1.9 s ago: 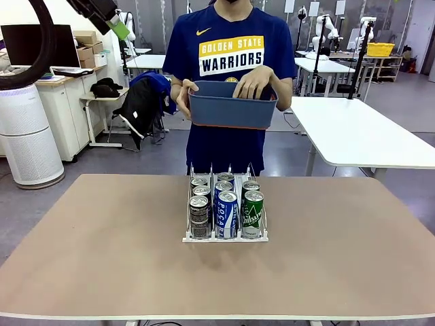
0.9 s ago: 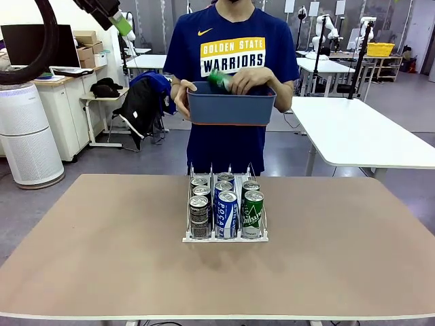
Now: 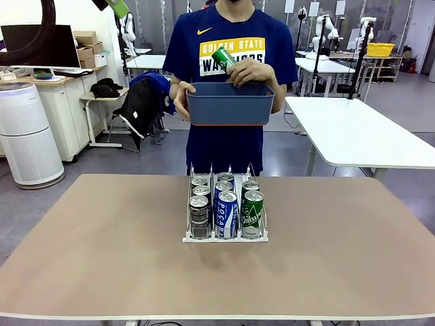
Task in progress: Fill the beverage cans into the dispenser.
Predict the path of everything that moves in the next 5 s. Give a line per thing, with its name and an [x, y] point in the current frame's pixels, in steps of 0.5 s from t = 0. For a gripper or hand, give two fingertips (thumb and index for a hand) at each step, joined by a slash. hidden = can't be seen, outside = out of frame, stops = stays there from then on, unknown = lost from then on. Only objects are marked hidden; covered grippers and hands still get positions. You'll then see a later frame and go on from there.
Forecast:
green Chilsung cider can: [231, 66] [259, 29] [307, 55] [316, 67] [314, 71] [315, 74] [315, 74] [315, 75] stops
blue-grey plastic bin: [230, 104] [221, 103] [200, 100] [193, 102] [193, 105] [206, 102] [207, 102] [208, 104] stops
hand on the left: [195, 91]/[189, 115] [187, 89]/[179, 114] [169, 85]/[159, 110] [161, 88]/[151, 113] [159, 91]/[150, 117] [172, 87]/[162, 113] [174, 87]/[164, 113] [175, 88]/[165, 113] stops
hand on the right: [228, 71]/[231, 81] [254, 40]/[255, 37] [293, 58]/[312, 68] [299, 68]/[322, 82] [296, 72]/[320, 86] [298, 74]/[321, 89] [297, 73]/[321, 89] [298, 74]/[322, 90] stops
robot's right gripper: outside outside outside outside outside outside outside outside outside outside [381, 17]/[376, 19]

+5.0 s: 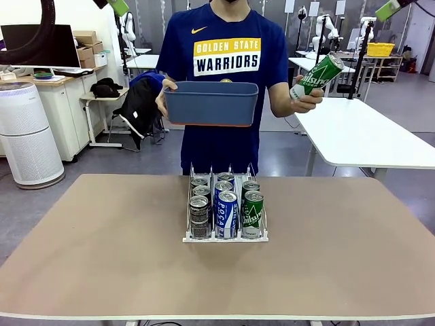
robot's right gripper: [381, 17]/[376, 19] [362, 54]/[353, 56] [345, 68]/[335, 69] [337, 70]/[326, 72] [336, 72]/[326, 73] [331, 77]/[322, 77] [328, 77]/[319, 77] [324, 78]/[316, 78] [317, 82]/[316, 82] [321, 79]/[315, 79] [322, 78]/[316, 78]

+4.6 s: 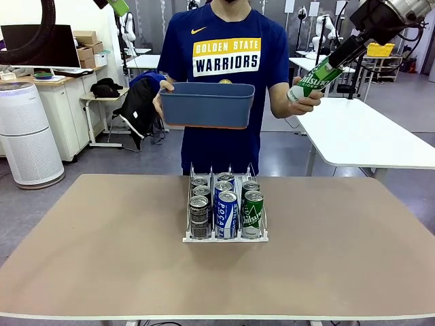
green Chilsung cider can: [315, 79] [315, 79] [315, 79] [316, 80] [316, 81] [316, 81] [329, 92] [340, 123] [343, 148] [341, 168] [321, 189]
blue-grey plastic bin: [207, 105] [208, 105] [208, 105] [207, 108] [207, 112] [206, 115] [216, 108] [227, 108] [232, 108] stops
hand on the left: [173, 89]/[163, 115] [174, 89]/[164, 115] [175, 89]/[164, 115] [173, 93]/[163, 119] [172, 96]/[162, 123] [171, 100]/[162, 127] [180, 92]/[173, 119] [193, 92]/[186, 119] [198, 93]/[191, 119] stops
hand on the right: [297, 77]/[322, 94] [298, 77]/[323, 94] [298, 77]/[323, 94] [294, 84]/[329, 102] [291, 92]/[334, 111] [287, 99]/[340, 120] [288, 97]/[310, 121] [276, 92]/[284, 120] [271, 91]/[273, 119] stops
robot's right gripper: [321, 79]/[316, 79] [322, 78]/[316, 78] [322, 78]/[316, 78] [321, 79]/[316, 79] [321, 79]/[316, 79] [322, 79]/[316, 79] [333, 77]/[327, 77] [345, 104]/[335, 102] [349, 159]/[337, 164] [347, 167]/[336, 172] [333, 183]/[321, 189]

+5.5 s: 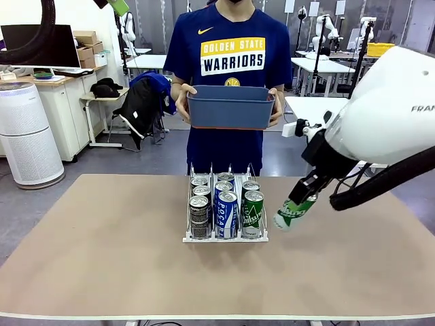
green Chilsung cider can: [296, 210] [279, 210] [271, 211] [266, 210] [258, 205] [256, 206] [254, 215] stops
green Chilsung cider can: [252, 215] [252, 215] [252, 214] [251, 212] [248, 206] stops
green Chilsung cider can: [249, 202] [249, 202] [249, 202] [249, 201] [249, 196] stops
robot's right gripper: [302, 203]/[289, 211] [279, 206]/[265, 214] [280, 208]/[266, 215] [273, 207]/[259, 213] [264, 200]/[250, 205] [261, 202]/[248, 208] [259, 210]/[246, 216] [263, 207]/[244, 216] [265, 190]/[245, 201] stops

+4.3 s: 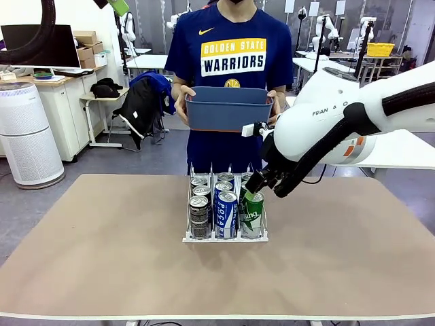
robot's right gripper: [266, 190]/[246, 200] [265, 191]/[245, 202] [266, 175]/[246, 186] [286, 130]/[269, 138] [301, 85]/[287, 89] [322, 53]/[309, 52] [322, 52]/[309, 51] [336, 24]/[325, 22] [339, 4]/[328, 1] stops

